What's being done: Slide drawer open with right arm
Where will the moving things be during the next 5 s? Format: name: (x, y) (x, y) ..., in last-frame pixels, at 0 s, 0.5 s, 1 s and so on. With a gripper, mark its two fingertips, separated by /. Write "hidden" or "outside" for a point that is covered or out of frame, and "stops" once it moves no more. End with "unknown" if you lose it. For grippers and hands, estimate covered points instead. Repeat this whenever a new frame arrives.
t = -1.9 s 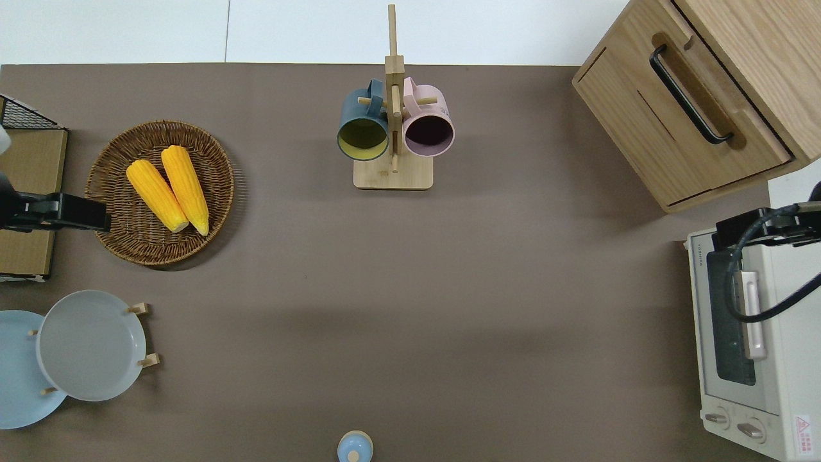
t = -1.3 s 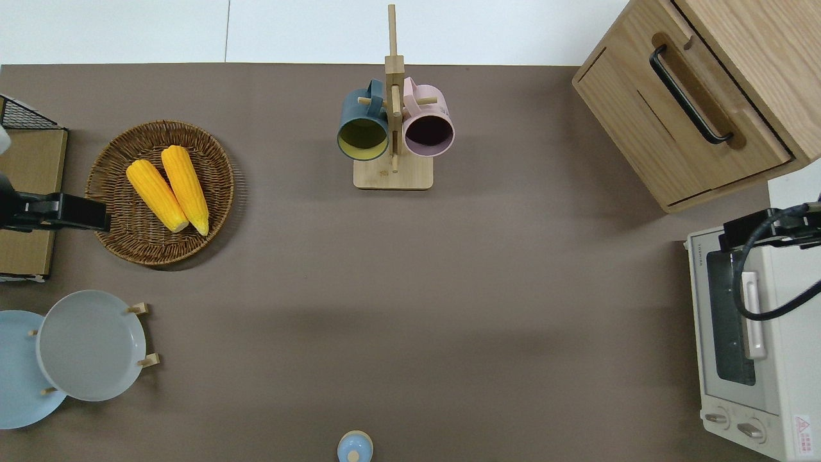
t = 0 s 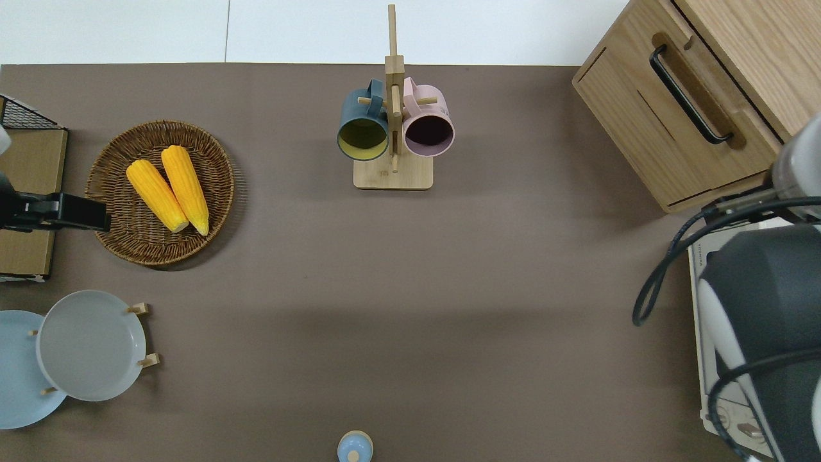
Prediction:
wooden drawer with black handle: (767, 54) (767, 54) (767, 54) (767, 54) (767, 54) (767, 54) (764, 56) (752, 64) (747, 67) (697, 95) (669, 112)
small green carton: hidden hidden hidden hidden hidden hidden hidden (736, 92) (734, 94) (685, 123) (659, 139)
right gripper: (716, 208)/(716, 223) (790, 88)/(773, 101) (750, 78)/(733, 91) (704, 76)/(688, 90) (706, 78)/(689, 92) (704, 89)/(689, 97) (692, 102)/(685, 105) (679, 111)/(673, 114) (674, 114)/(669, 117) (616, 148)/(612, 151) (588, 165)/(584, 169)

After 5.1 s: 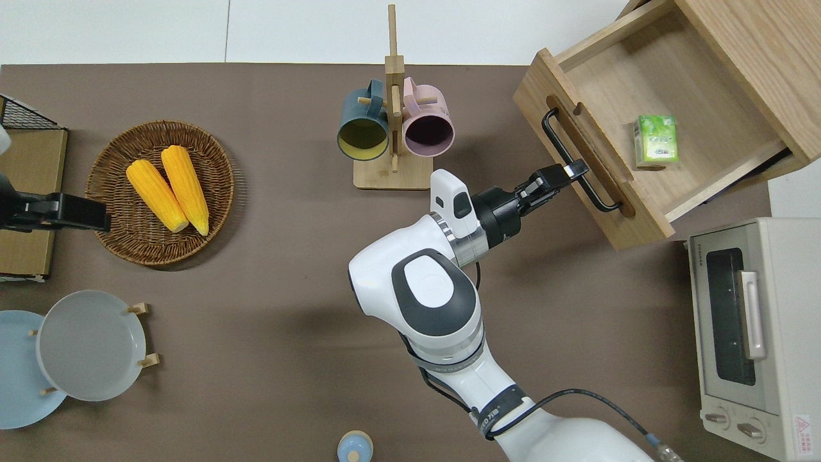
wooden drawer with black handle: (666, 114) (650, 125) (634, 136) stops
small green carton: (655, 141) (640, 151) (625, 162) stops
right gripper: (585, 167)/(581, 171) (567, 179)/(563, 183) (549, 191)/(545, 195) (550, 190)/(546, 195) (550, 189)/(546, 195) (548, 195)/(543, 201) (544, 208)/(541, 216) (591, 229)/(582, 240) (611, 231)/(611, 243) (708, 215)/(708, 229) (695, 218)/(695, 232)

